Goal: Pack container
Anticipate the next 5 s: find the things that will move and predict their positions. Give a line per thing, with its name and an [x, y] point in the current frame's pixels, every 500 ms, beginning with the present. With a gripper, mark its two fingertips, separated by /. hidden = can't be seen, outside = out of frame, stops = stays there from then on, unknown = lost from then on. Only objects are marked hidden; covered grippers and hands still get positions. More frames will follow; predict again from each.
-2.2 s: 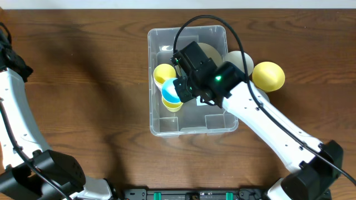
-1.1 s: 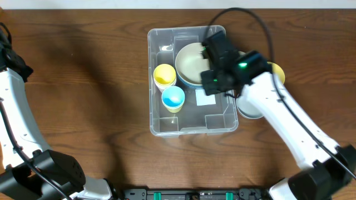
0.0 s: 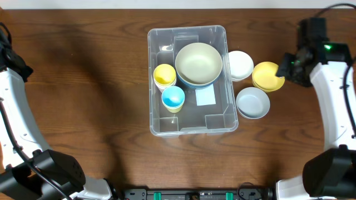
small yellow bowl: [268, 77] [268, 77] [268, 77] [268, 77] [270, 80] [277, 86] [287, 83] [282, 81] [244, 93] [217, 104] [208, 108]
robot's right gripper: [282, 72]/[298, 78] [279, 77]/[296, 85] [274, 80]/[289, 87] [272, 83]/[285, 89] [276, 87]/[281, 89] [289, 93]/[289, 93] [301, 87]/[301, 87] [298, 81]/[298, 81] [252, 88]/[252, 88] [227, 99]/[227, 99] [219, 102]/[229, 98]

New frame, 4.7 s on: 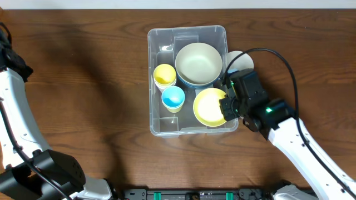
small yellow bowl: [212, 107] [205, 109] [201, 110] stops
robot's right gripper: [225, 100]/[226, 100] [220, 101]/[230, 98] [270, 90]/[284, 93] [282, 96]/[294, 102] [269, 102]/[285, 108] [260, 102]/[277, 107] [258, 101]/[276, 106] [254, 100]/[273, 105] [253, 100]/[274, 105] [253, 102]/[272, 107] [256, 105]/[268, 108]

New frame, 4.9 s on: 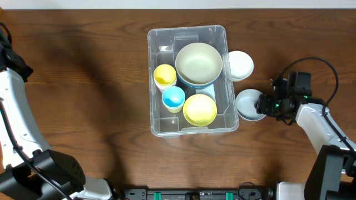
small gray bowl: [251, 105] [249, 105] [248, 107] [255, 93] [250, 86] [221, 95] [200, 108] stops
robot's right gripper: [255, 105]/[269, 108] [261, 106]/[264, 107] [263, 108]/[263, 108] [269, 98]/[269, 98] [275, 84]/[275, 84] [231, 90]/[231, 90] [216, 89]/[233, 85] [246, 75]/[266, 76] [247, 66]/[265, 69] [252, 68]/[267, 74] [253, 75]/[257, 76]

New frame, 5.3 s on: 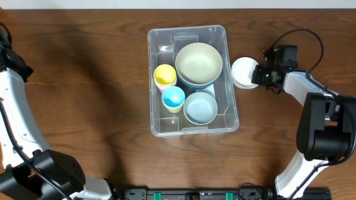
small white bowl: [246, 73] [232, 77] [218, 81] [210, 92] [206, 98] [202, 105] [201, 107] stops
robot's right gripper: [255, 75]/[255, 75] [281, 49]/[281, 49] [229, 76]/[229, 76] [209, 88]/[228, 83] [257, 69]/[292, 69] [313, 149]/outside [313, 158]/outside outside outside outside/[353, 195] [261, 162]/[298, 136]

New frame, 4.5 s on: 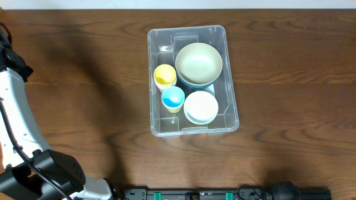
robot's left gripper: outside/[11, 78] outside/[11, 78] outside/[11, 78] outside/[11, 78] outside/[11, 78] outside/[11, 78] outside/[11, 78] outside/[21, 68] [26, 82]/[48, 59] [19, 105]/[53, 81] [46, 162]/[84, 143]
robot's right gripper: outside/[353, 195] [261, 162]/[298, 136] [239, 130]/[267, 115] [233, 125]/[260, 110] [233, 124]/[259, 111] [242, 118]/[271, 109] stops

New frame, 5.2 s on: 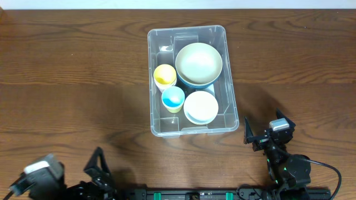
robot's left gripper: [64, 163]/[100, 149] [85, 141]/[121, 143] [86, 143]/[121, 144] [93, 140]/[126, 142] [101, 132]/[132, 137] [108, 108]/[139, 118] [108, 110]/[138, 118] [93, 114]/[122, 111] stops

